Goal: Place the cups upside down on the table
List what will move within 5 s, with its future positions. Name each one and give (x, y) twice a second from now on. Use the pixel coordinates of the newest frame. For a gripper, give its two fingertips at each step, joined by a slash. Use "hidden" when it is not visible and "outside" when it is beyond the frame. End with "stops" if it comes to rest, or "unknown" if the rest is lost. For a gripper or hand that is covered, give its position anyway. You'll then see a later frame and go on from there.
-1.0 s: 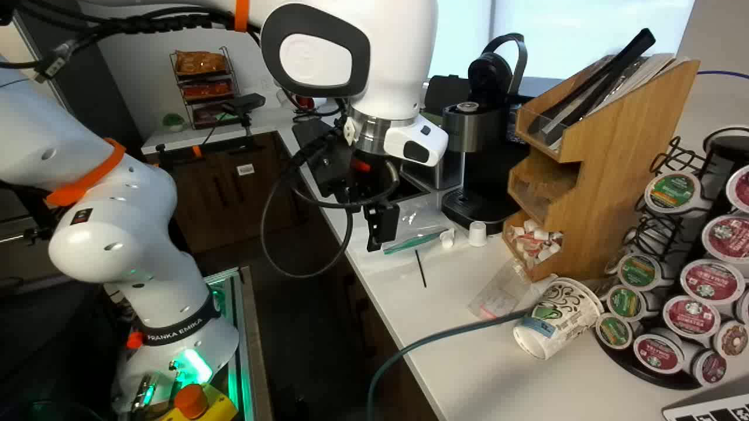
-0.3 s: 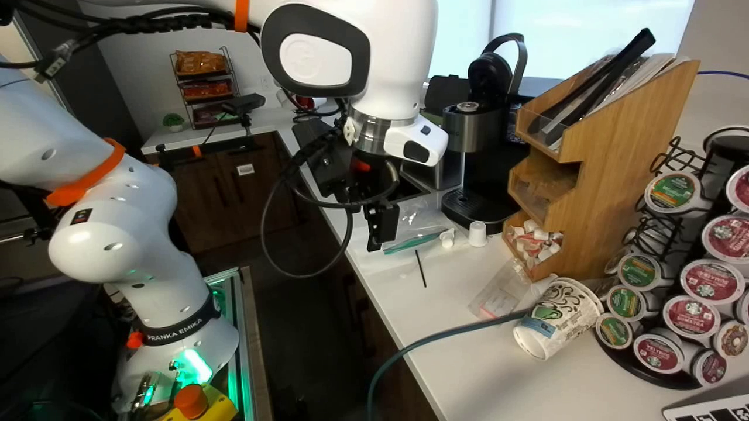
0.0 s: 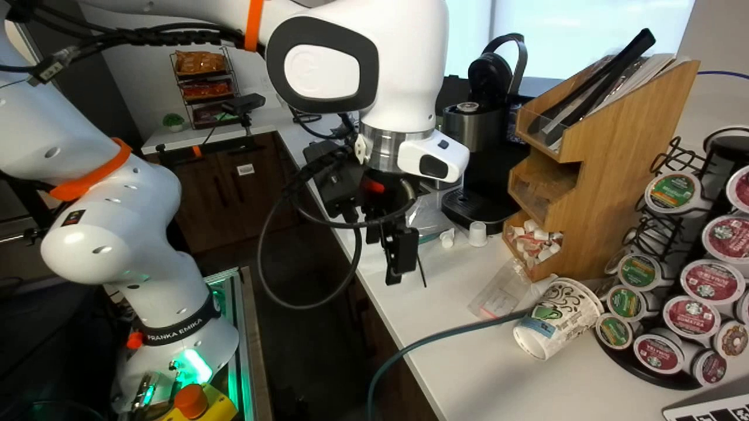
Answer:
patterned paper cup: (557, 317) (557, 317) (557, 317) (557, 317) (557, 317) (557, 317) (558, 318) (559, 320) (550, 317) (520, 307) (470, 277)
gripper: (391, 281)/(371, 244) (438, 357)/(413, 309) (469, 358)/(441, 309) (508, 365)/(478, 315) (517, 359)/(479, 311) (542, 364)/(494, 320) (561, 366)/(512, 326) (553, 358)/(520, 331) (547, 354)/(518, 329) (501, 344)/(476, 320) (449, 310)/(430, 289)

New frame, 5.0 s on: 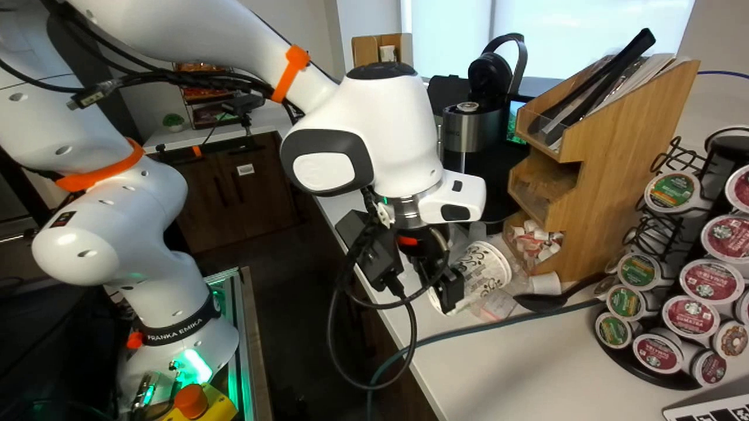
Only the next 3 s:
patterned paper cup: (470, 277) (438, 252) (441, 269) (438, 280) (450, 282) (466, 266) (456, 274)
gripper: (449, 310)/(430, 289) (418, 279)/(396, 262) (439, 286)/(404, 278) (441, 297)/(407, 295) (473, 273)/(438, 281) (492, 238)/(460, 253) (492, 230)/(445, 250)

